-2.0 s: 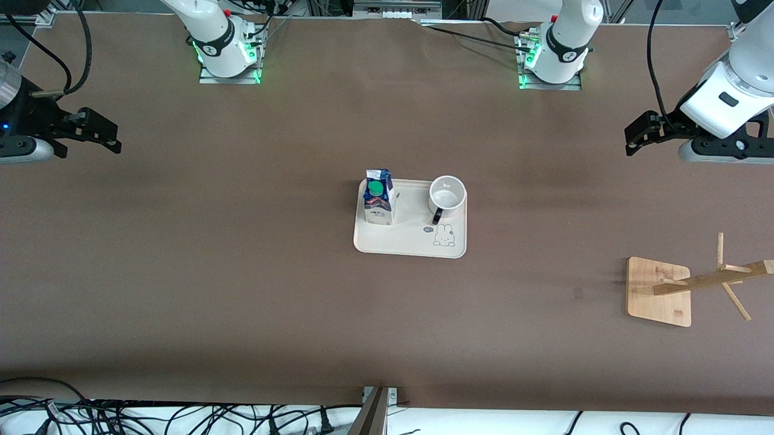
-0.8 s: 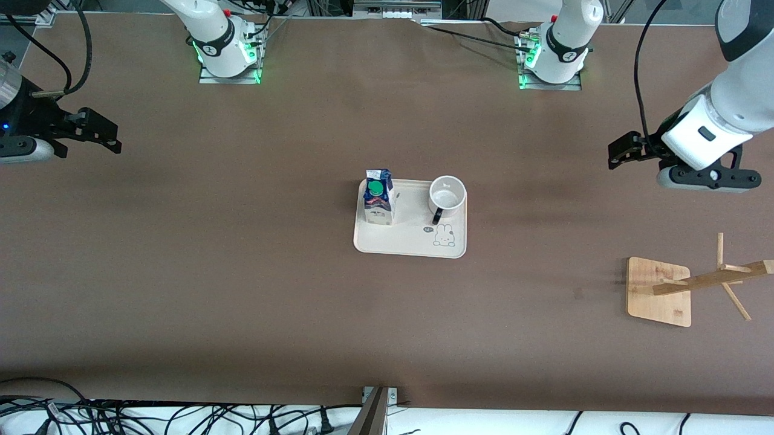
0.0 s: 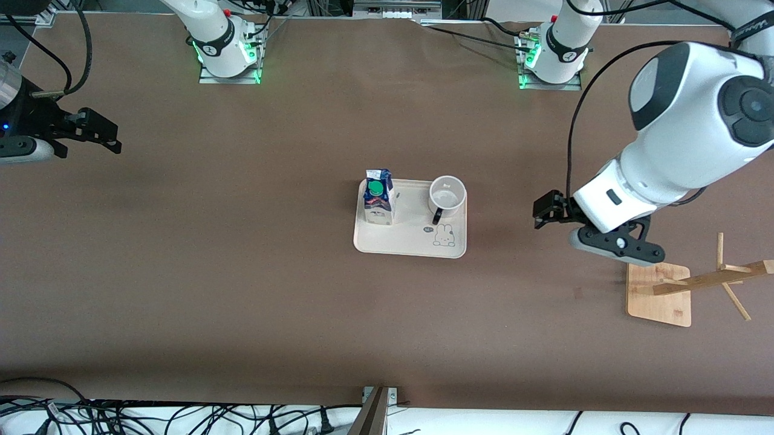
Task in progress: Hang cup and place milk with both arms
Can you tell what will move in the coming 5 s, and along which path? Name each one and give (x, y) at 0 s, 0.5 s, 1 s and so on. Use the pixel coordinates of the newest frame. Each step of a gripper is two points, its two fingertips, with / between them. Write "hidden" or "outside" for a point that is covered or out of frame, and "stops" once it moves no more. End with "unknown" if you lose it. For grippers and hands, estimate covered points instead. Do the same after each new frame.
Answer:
white smiley mug: (447, 196) (447, 196) (447, 196) (447, 196) (447, 196) (447, 196) (450, 200) (485, 213) (568, 223) (621, 229) (654, 232)
robot's left gripper: (537, 224)/(582, 236) (487, 250)/(527, 262) (443, 226)/(480, 229) (422, 188)/(456, 189) (414, 190)/(445, 191) (425, 194)/(437, 194) (430, 195)/(432, 195) (457, 213)/(459, 213) (549, 222)/(551, 222) (625, 219)/(628, 218) (652, 225)/(655, 224)
robot's right gripper: (68, 153)/(117, 149) (68, 153)/(118, 150) (69, 154)/(118, 150) (69, 154)/(118, 150) (69, 154)/(118, 150) (69, 154)/(118, 150) (68, 154)/(118, 151) (73, 161)/(122, 157) (129, 167)/(174, 158) (237, 168)/(278, 161) (336, 180)/(374, 179)

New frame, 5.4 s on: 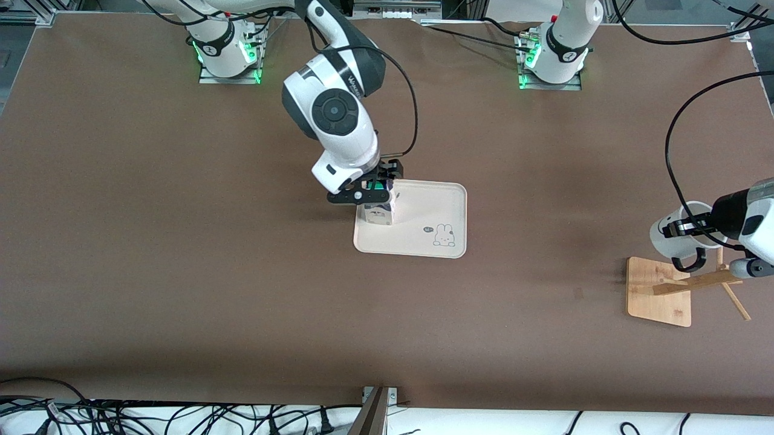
blue and white milk carton: (379, 197) (379, 197) (376, 198) (353, 204) (271, 210) (205, 214) (209, 209) stops
white smiley mug: (681, 234) (687, 235) (691, 236) (698, 239) (701, 237) (703, 234) (707, 233) (716, 235) (709, 259) (708, 263) (708, 274)
robot's left gripper: (665, 231)/(667, 231) (672, 232)/(674, 231) (675, 232)/(677, 232) (683, 237)/(685, 237) (688, 236)/(690, 235) (686, 231)/(688, 231) (690, 230)/(692, 230) (700, 231)/(702, 231) (705, 233)/(713, 231) (692, 235)/(726, 229) (656, 204)/(698, 202)
robot's right gripper: (352, 181)/(388, 181) (359, 183)/(394, 183) (367, 187)/(382, 187) (352, 188)/(368, 189) (244, 204)/(262, 202) (183, 201)/(200, 198) (192, 199)/(208, 196) (188, 199)/(212, 195) (171, 203)/(208, 195) (115, 177)/(156, 167) (76, 137)/(122, 127)

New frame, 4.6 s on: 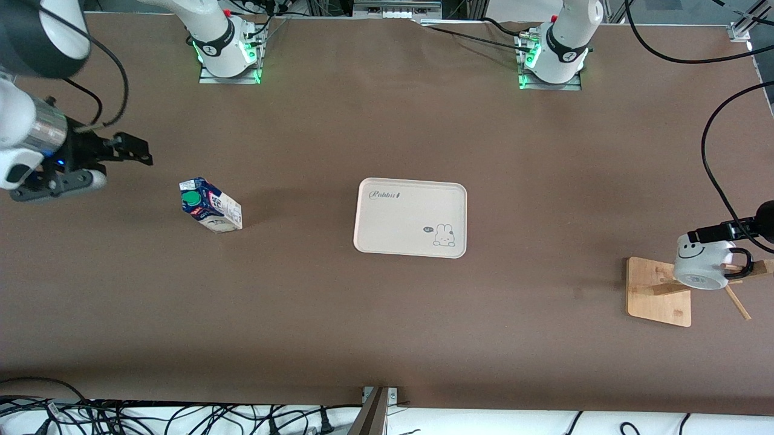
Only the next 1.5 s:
white smiley mug: (708, 263) (708, 276) (710, 281) (708, 273)
robot's left gripper: (690, 235)/(728, 228) (651, 200)/(695, 199) (638, 195)/(685, 198) (646, 196)/(695, 198)
robot's right gripper: (105, 170)/(148, 160) (79, 134)/(125, 125) (77, 136)/(126, 130) (73, 144)/(121, 138)

